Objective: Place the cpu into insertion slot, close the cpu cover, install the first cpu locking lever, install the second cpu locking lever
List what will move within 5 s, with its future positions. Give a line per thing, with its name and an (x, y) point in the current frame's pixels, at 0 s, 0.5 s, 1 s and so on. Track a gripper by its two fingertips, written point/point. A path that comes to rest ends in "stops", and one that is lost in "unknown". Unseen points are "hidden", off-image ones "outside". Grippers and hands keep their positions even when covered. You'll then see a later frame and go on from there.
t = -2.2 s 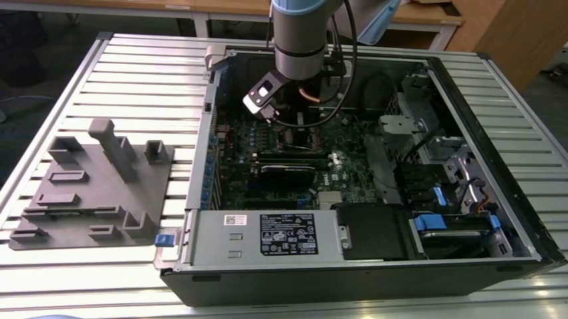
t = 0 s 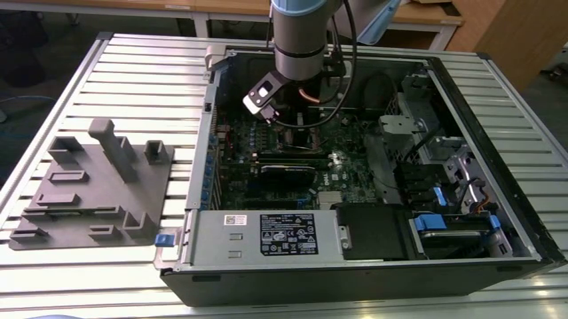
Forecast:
gripper: (298, 153)/(296, 135) (298, 153)/(296, 134) (298, 151)/(296, 132) (299, 148)/(297, 129) (299, 147)/(297, 128) (299, 147)/(297, 128) (299, 145)/(297, 131) (298, 142)/(297, 134) (298, 138)/(298, 138) stops

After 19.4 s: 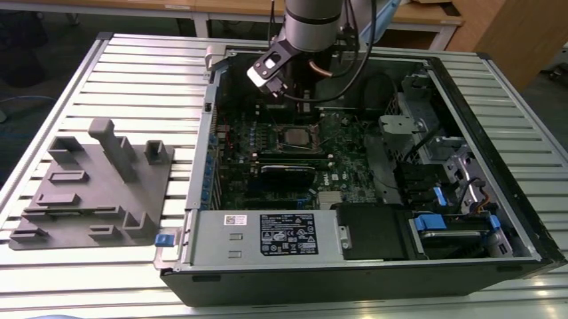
gripper: (299, 129)/(299, 129) (299, 128)/(299, 127) (300, 125)/(300, 124) (301, 121)/(301, 121) (301, 120)/(301, 120) (301, 120)/(301, 120) (301, 119)/(301, 119) (301, 118)/(301, 118) (301, 118)/(301, 118) (302, 118)/(302, 118) (307, 118)/(307, 118)

